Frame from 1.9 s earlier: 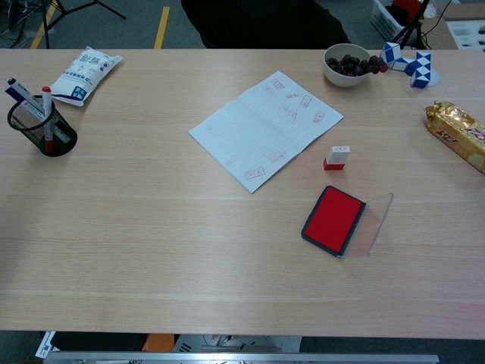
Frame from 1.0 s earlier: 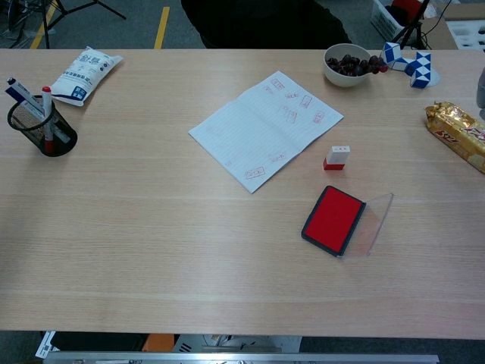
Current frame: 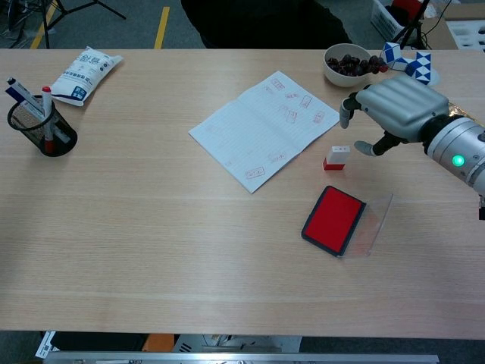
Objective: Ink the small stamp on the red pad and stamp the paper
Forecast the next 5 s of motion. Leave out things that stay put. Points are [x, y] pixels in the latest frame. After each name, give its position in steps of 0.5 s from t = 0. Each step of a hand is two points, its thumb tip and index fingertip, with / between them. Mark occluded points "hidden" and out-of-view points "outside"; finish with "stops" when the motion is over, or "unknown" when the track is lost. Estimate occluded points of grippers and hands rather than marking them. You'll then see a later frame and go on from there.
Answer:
small white and red stamp: [336, 158] [336, 158] [336, 158] [336, 158] [338, 158] [334, 161] [334, 183] [340, 199] [341, 201] [343, 200] [343, 184]
silver five-fingered robot hand: [356, 144]/[344, 127] [349, 153]/[339, 136] [343, 159]/[336, 144] [335, 159]/[333, 148] [337, 158]/[336, 147] [336, 161]/[334, 151] [337, 183]/[334, 173] [344, 198]/[338, 189] [345, 201]/[339, 192] [346, 200]/[341, 191] [346, 184]/[342, 175]

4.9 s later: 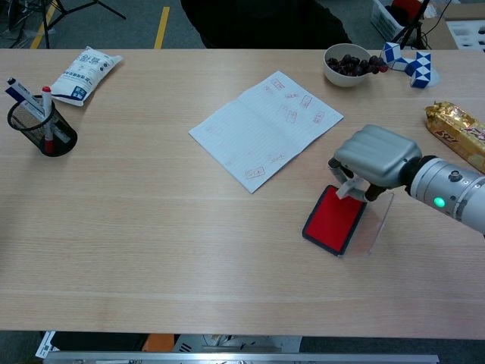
small white and red stamp: [346, 191] [330, 157] [312, 130] [285, 128] [269, 133] [266, 140] [266, 142] [266, 142] [266, 142] [266, 142] [263, 135]
silver five-fingered robot hand: [349, 191]/[345, 182] [333, 158]/[329, 148] [313, 131]/[310, 120] [285, 129]/[283, 118] [268, 134]/[267, 124] [264, 140]/[263, 130] [263, 141]/[262, 132] [263, 141]/[262, 132] [263, 141]/[263, 133] [262, 142]/[262, 133] [261, 135]/[260, 125]

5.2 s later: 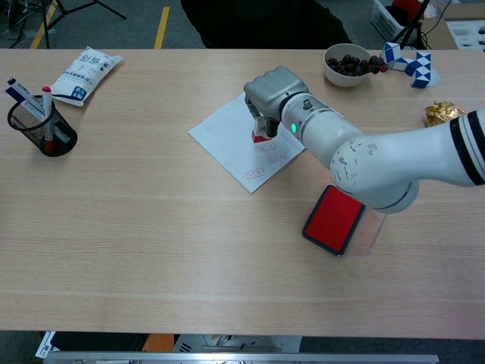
small white and red stamp: [261, 130] [245, 142] [242, 155] [243, 156] [245, 155] [246, 155] [246, 155] [264, 127] [330, 134] [342, 155] [342, 162]
silver five-fingered robot hand: [261, 130]/[258, 120] [243, 142]/[240, 132] [239, 154]/[238, 145] [239, 156]/[238, 147] [242, 155]/[240, 146] [243, 155]/[241, 146] [243, 155]/[242, 146] [263, 129]/[260, 118] [331, 137]/[327, 125] [344, 157]/[338, 146] [343, 164]/[336, 151]

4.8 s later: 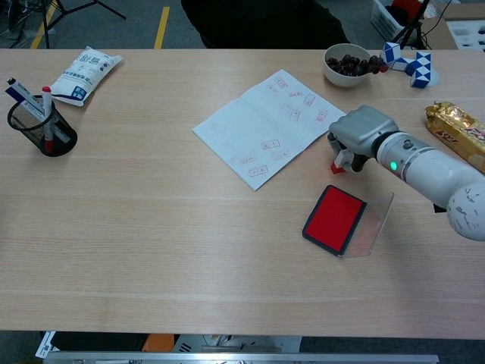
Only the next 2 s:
silver five-fingered robot hand: [344, 165]/[338, 153] [343, 162]/[334, 148] [346, 161]/[336, 147] [354, 162]/[345, 148] [358, 161]/[349, 148]

